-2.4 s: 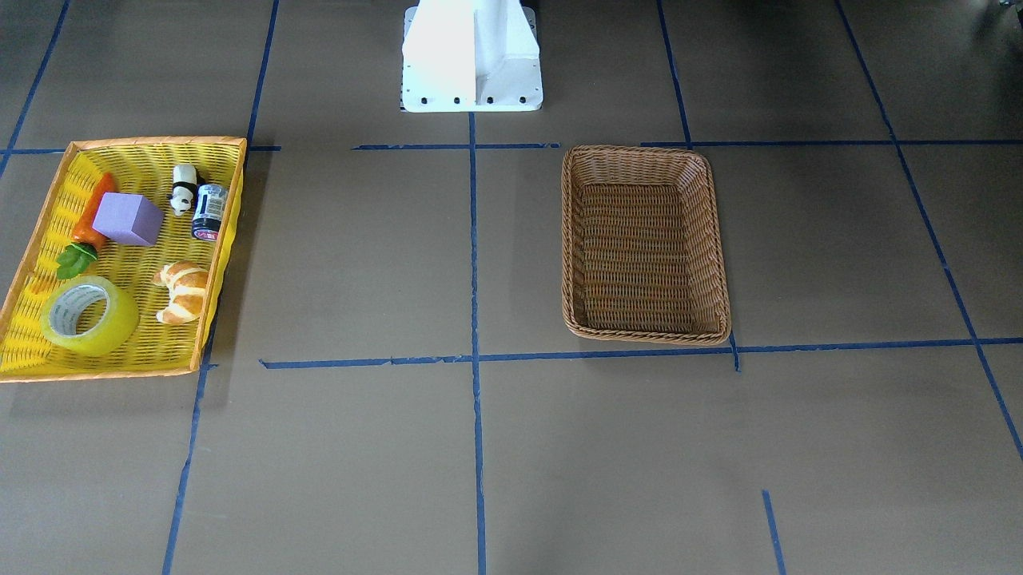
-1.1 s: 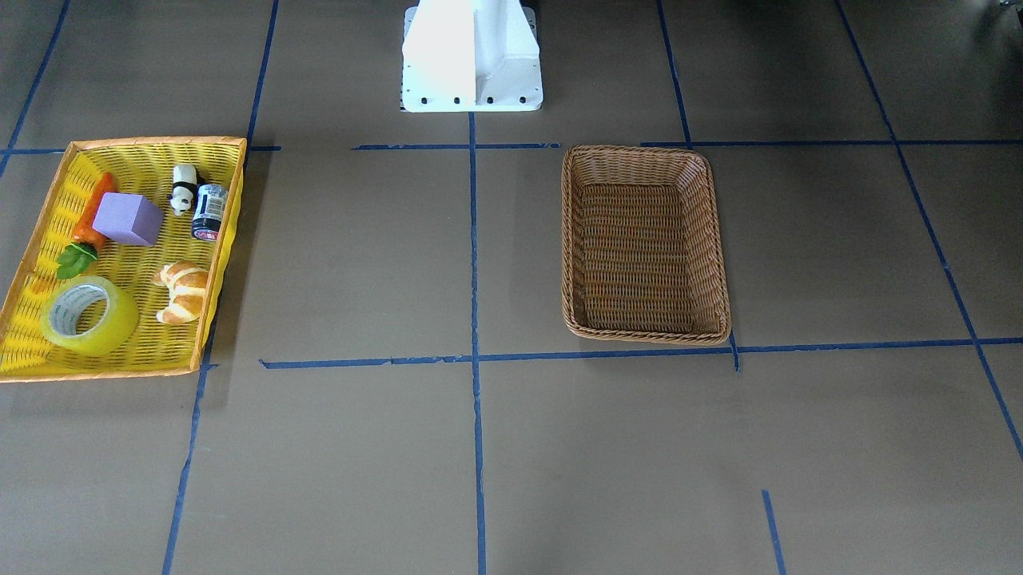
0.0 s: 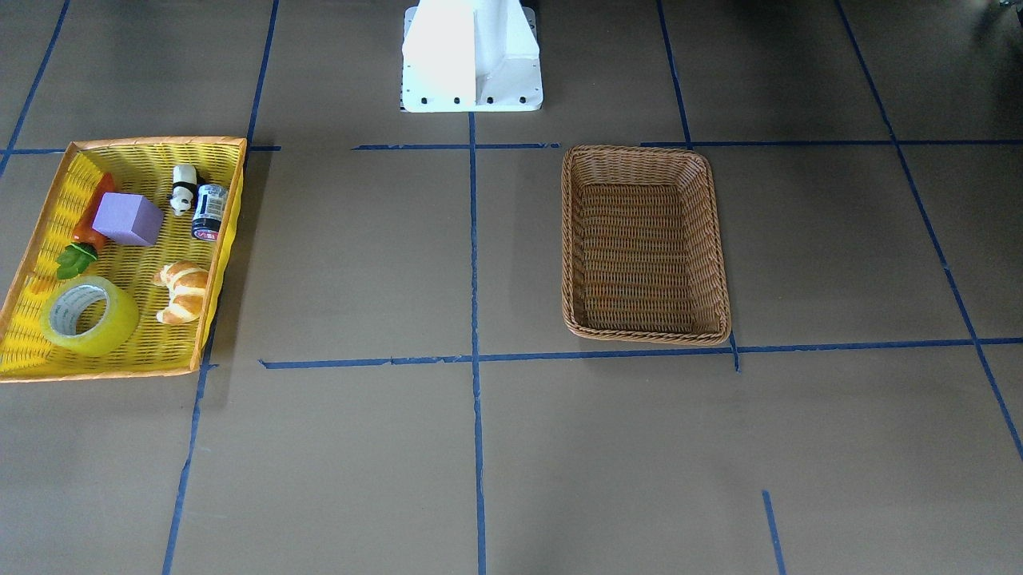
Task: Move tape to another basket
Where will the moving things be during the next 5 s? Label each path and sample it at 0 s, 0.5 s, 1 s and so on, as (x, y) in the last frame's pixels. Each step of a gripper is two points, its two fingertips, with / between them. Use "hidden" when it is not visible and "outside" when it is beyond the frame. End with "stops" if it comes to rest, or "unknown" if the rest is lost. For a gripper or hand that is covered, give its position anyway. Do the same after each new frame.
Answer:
yellow tape roll: (90, 315) (90, 315) (90, 315) (90, 315) (90, 315) (85, 314) (74, 314) (75, 312) (123, 307) (175, 296) (240, 257)
robot's left gripper: outside outside outside outside outside outside outside outside outside outside/(1012, 224) (920, 247)/(875, 229)
robot's right gripper: outside (26, 289)/outside (57, 300)/outside (74, 303)/(14, 337) (86, 306)/(29, 338) (86, 312)/(45, 336) (69, 322)/(57, 329) (48, 327)/(36, 333) (93, 324)/(81, 328) (168, 308)/(159, 311) (227, 276)/(219, 281)

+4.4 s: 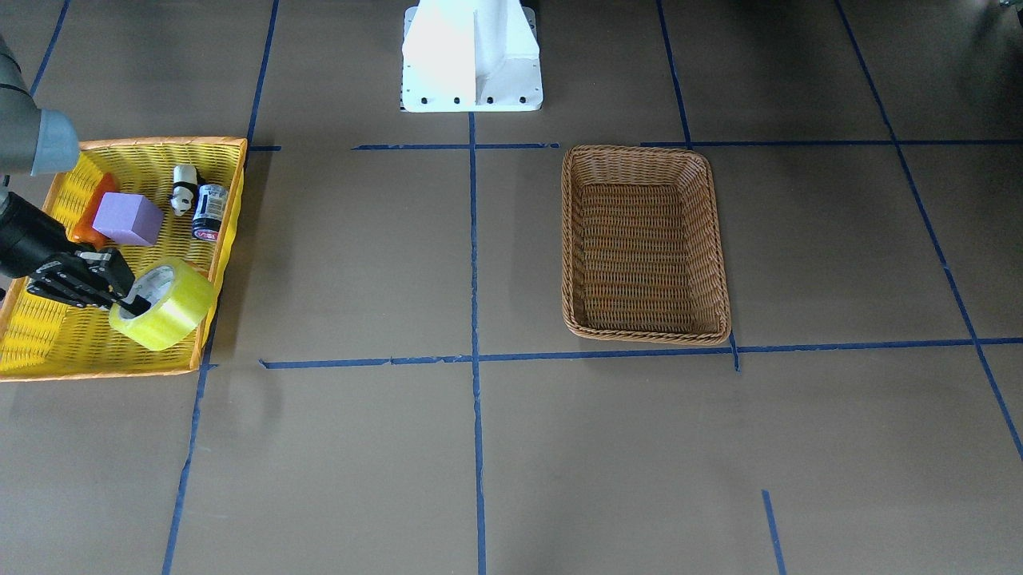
yellow tape roll: (161, 303) (229, 266) (266, 217) (295, 154) (322, 87) (358, 38) (388, 4) (407, 3) (424, 2) (434, 1) (443, 0)
robot's left gripper: outside (948, 248)/(899, 231) (804, 214)/(768, 189) (630, 134)/(598, 98) (553, 66)/(526, 17) (498, 13)/outside outside outside outside outside outside
robot's right gripper: (153, 312)/(143, 315) (217, 284)/(209, 288) (258, 241)/(252, 248) (293, 190)/(289, 200) (332, 107)/(331, 118) (380, 18)/(381, 32) (400, 0)/(402, 14) outside/(416, 8) outside/(435, 3) outside outside

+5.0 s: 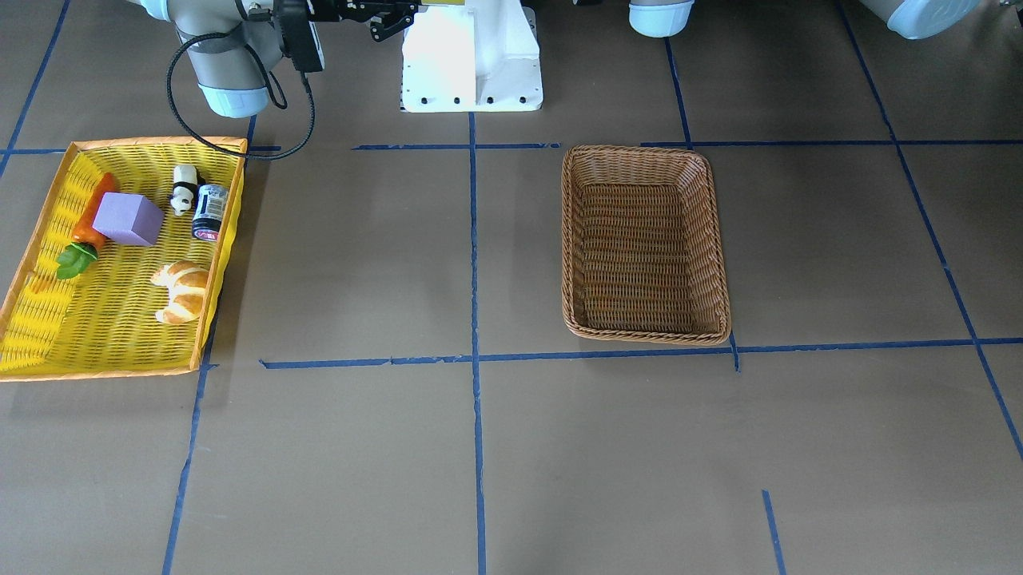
yellow tape roll: (443, 0) (444, 0) (445, 0) (446, 0) hidden hidden hidden (476, 3) (513, 66) (553, 136) (583, 188)
robot's left gripper: outside outside outside outside outside outside outside outside (459, 45)/(453, 35) (526, 158)/(515, 153) (598, 214)/(586, 212)
robot's right gripper: outside outside outside outside outside/(449, 13) outside/(443, 21) outside/(413, 37) (378, 67)/(361, 118) (297, 185)/(258, 209) (209, 248)/(152, 264) (88, 254)/(21, 275)

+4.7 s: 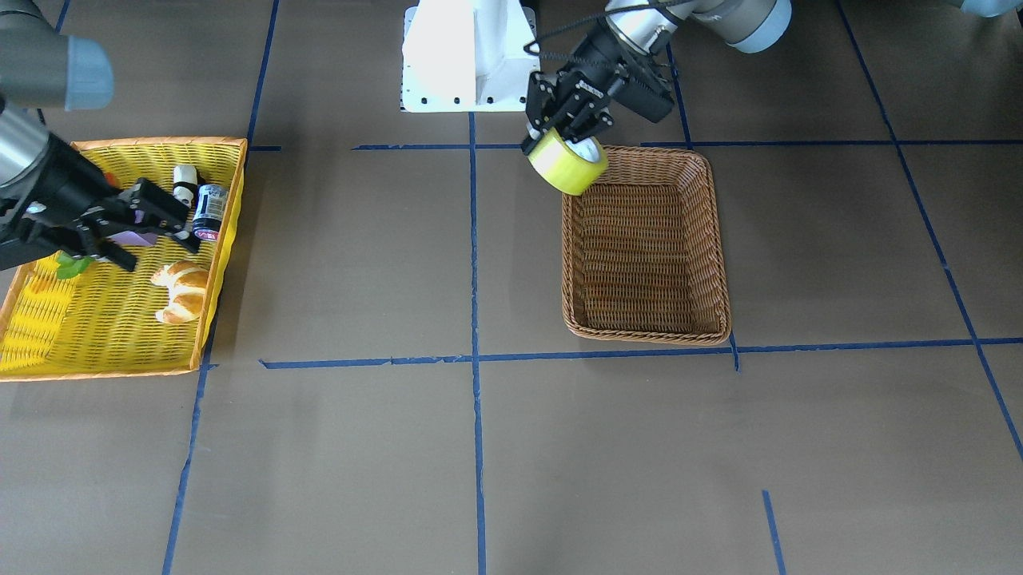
yellow tape roll: (567, 161) (593, 203) (618, 244) (625, 256) stops
robot's left gripper: (553, 182)/(542, 179) (611, 229)/(598, 228) (637, 240)/(590, 238) (720, 251)/(662, 238) (928, 257)/(861, 240) outside outside outside outside/(1021, 152) stops
robot's right gripper: (165, 256)/(104, 273) (60, 249)/outside (40, 240)/outside outside outside outside stops

